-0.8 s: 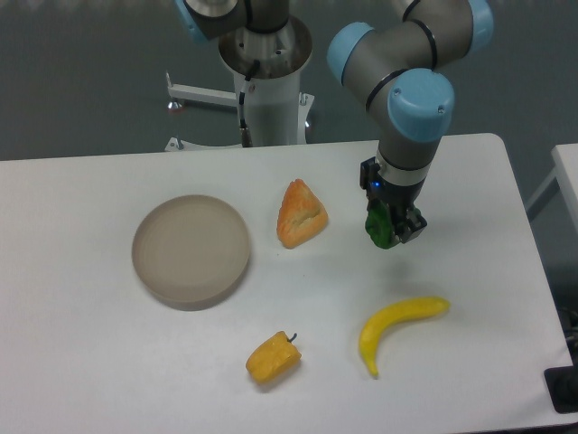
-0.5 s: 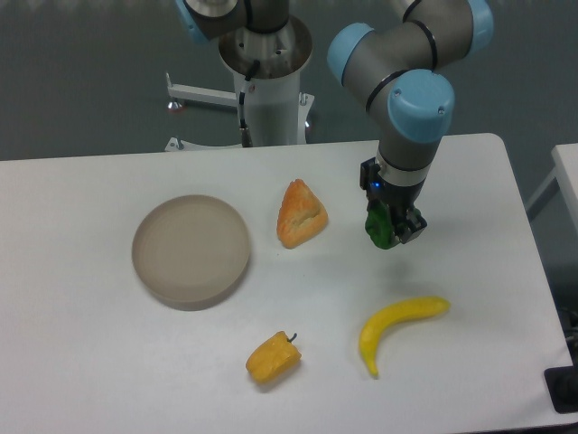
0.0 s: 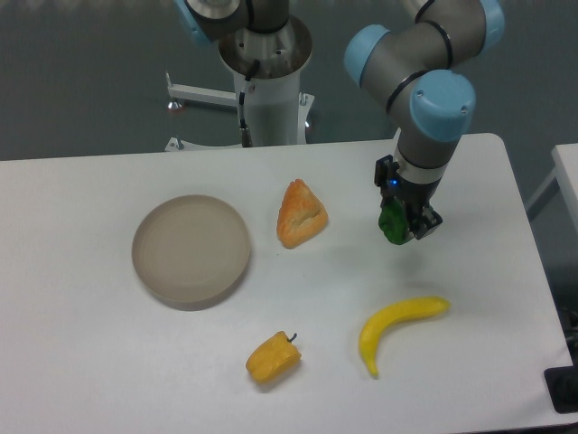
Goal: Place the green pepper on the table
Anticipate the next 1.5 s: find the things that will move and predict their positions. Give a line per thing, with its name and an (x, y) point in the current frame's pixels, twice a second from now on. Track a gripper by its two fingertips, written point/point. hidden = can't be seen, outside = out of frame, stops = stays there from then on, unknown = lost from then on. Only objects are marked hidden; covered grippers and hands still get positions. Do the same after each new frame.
green pepper: (396, 222) (407, 211) (405, 214) (403, 217)
robot gripper: (419, 235)/(388, 208) (428, 222)/(401, 196) (431, 223)/(400, 191) (435, 223)/(399, 186)

